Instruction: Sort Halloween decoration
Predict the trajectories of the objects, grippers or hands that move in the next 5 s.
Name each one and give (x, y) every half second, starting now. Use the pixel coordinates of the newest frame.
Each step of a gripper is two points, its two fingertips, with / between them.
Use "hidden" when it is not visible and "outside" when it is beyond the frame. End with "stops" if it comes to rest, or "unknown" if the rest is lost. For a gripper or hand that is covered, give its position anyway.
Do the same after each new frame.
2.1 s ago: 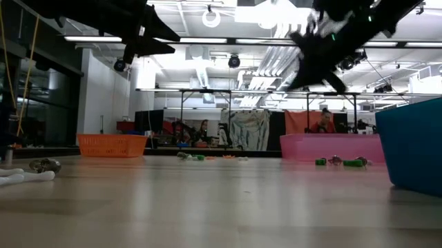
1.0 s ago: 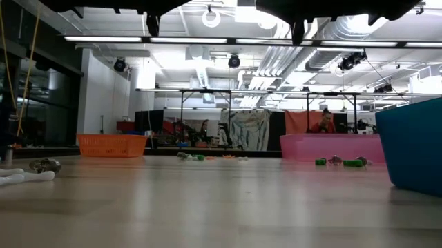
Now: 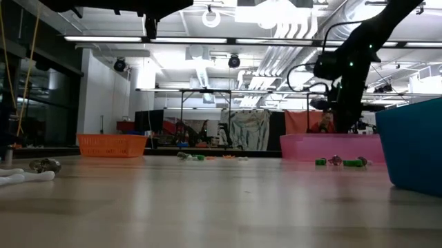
robot's left gripper: (193, 1)/(193, 1) (193, 2)/(193, 2) (193, 2)/(193, 2) (193, 9)/(193, 9) (193, 10)/(193, 10) (192, 19)/(192, 19) (191, 99)/(195, 97) (208, 141)/(219, 137) (203, 159)/(215, 157) (199, 157)/(199, 157) (216, 90)/(216, 90)
robot's right gripper: (338, 135)/(338, 135) (337, 146)/(340, 146) (325, 136)/(339, 137) (278, 37)/(281, 48) (265, 4)/(265, 5) (265, 3)/(265, 3) (265, 4)/(265, 5) (265, 9)/(265, 9) (265, 5)/(265, 6) stops

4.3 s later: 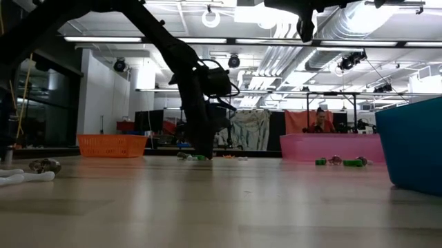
small pale orange toy: hidden hidden hidden (209, 23) (211, 24) (213, 25) (211, 21) (276, 58) (282, 55) hidden hidden
robot's left gripper: (203, 159)/(206, 159) (207, 124)/(207, 124) (217, 34)/(217, 34) (209, 32)/(209, 32) (212, 30)/(212, 30) (211, 30)/(211, 30) (206, 35)/(206, 32) (188, 43)/(191, 35) (197, 29)/(199, 17) stops
robot's right gripper: (265, 4)/(265, 4) (265, 4)/(265, 4) outside (231, 11)/(233, 19) (213, 21)/(216, 32) (212, 22)/(214, 26) (214, 21)/(214, 22) (277, 61)/(277, 61) (287, 54)/(287, 54) (302, 93)/(302, 93) (328, 141)/(328, 141)

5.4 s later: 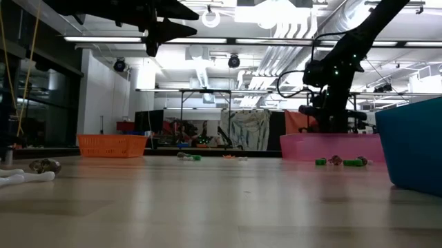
small orange toy: (229, 157) (229, 157) (229, 157) (229, 157) (229, 157) (229, 157) (229, 157) (232, 157) (233, 125) hidden hidden
robot's left gripper: (197, 31)/(199, 19) (197, 30)/(198, 18) (198, 26)/(199, 13) (199, 24)/(199, 11) (200, 9)/outside outside outside outside outside outside (193, 4)/outside
robot's right gripper: (322, 140)/(327, 140) (293, 106)/(303, 113) (254, 12)/(255, 30) (254, 8)/(255, 26) (254, 44)/(261, 60) (229, 115)/(239, 119) (221, 145)/(230, 148) (227, 153)/(235, 154) (236, 134)/(237, 134) (243, 85)/(243, 85) (249, 25)/(249, 25)

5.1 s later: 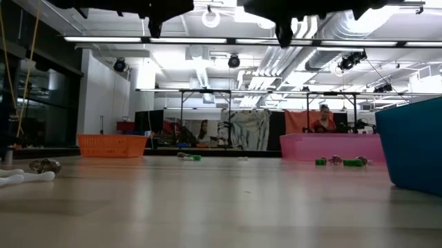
robot's left gripper: (194, 7)/(194, 4) (190, 18)/(190, 18) (191, 17)/(191, 17) (191, 17)/(191, 17) (191, 18)/(191, 18) (191, 19)/(191, 19) (191, 22)/(191, 22) (191, 22)/(191, 22) (191, 25)/(191, 25) (191, 27)/(191, 27) (190, 31)/(190, 31)
robot's right gripper: (245, 10)/(245, 10) outside outside (239, 4)/(239, 4) (292, 99)/(292, 99) (324, 142)/(324, 142) (321, 143)/(322, 143) (315, 139)/(328, 141) (274, 79)/(283, 87) (245, 29)/(249, 41) (241, 25)/(242, 30)

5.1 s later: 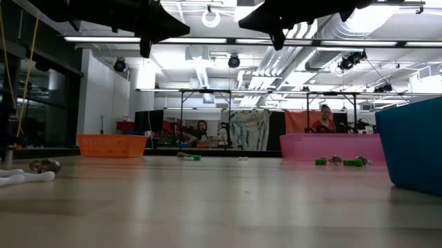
robot's left gripper: (190, 31)/(190, 31) (191, 30)/(191, 30) (190, 28)/(190, 28) (190, 27)/(190, 27) (192, 19)/(192, 19) (186, 31)/(186, 31) (171, 43)/(171, 43) (169, 47)/(169, 47) stops
robot's right gripper: (240, 24)/(240, 25) (231, 24)/(231, 24) (223, 12)/(223, 12) (233, 13)/(233, 13) (259, 16)/(259, 16) (281, 20)/(281, 20) (267, 14)/(267, 14) (249, 23)/(249, 23) (249, 21)/(249, 21) (249, 22)/(249, 22) (247, 27)/(247, 27)

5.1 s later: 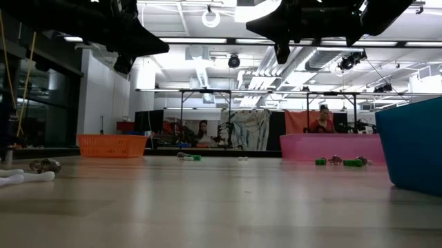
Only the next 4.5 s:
green cylindrical toy: (354, 163) (354, 163) (354, 163) (354, 163) (354, 163) (353, 162) (314, 108) (262, 43) (259, 36) (272, 7)
robot's left gripper: (169, 49)/(169, 49) (169, 49)/(169, 49) (169, 49)/(169, 49) (168, 51)/(168, 51) (168, 52)/(168, 52) (168, 52)/(168, 52) (168, 52)/(168, 52) (172, 38)/(172, 38) (171, 35)/(171, 35) (172, 39)/(172, 39)
robot's right gripper: (247, 27)/(247, 27) (247, 27)/(247, 27) (279, 97)/(282, 104) (344, 142)/(355, 144) (351, 166)/(362, 166) (355, 167)/(358, 167) (343, 126)/(343, 126) (260, 51)/(260, 51) (257, 49)/(257, 49) outside

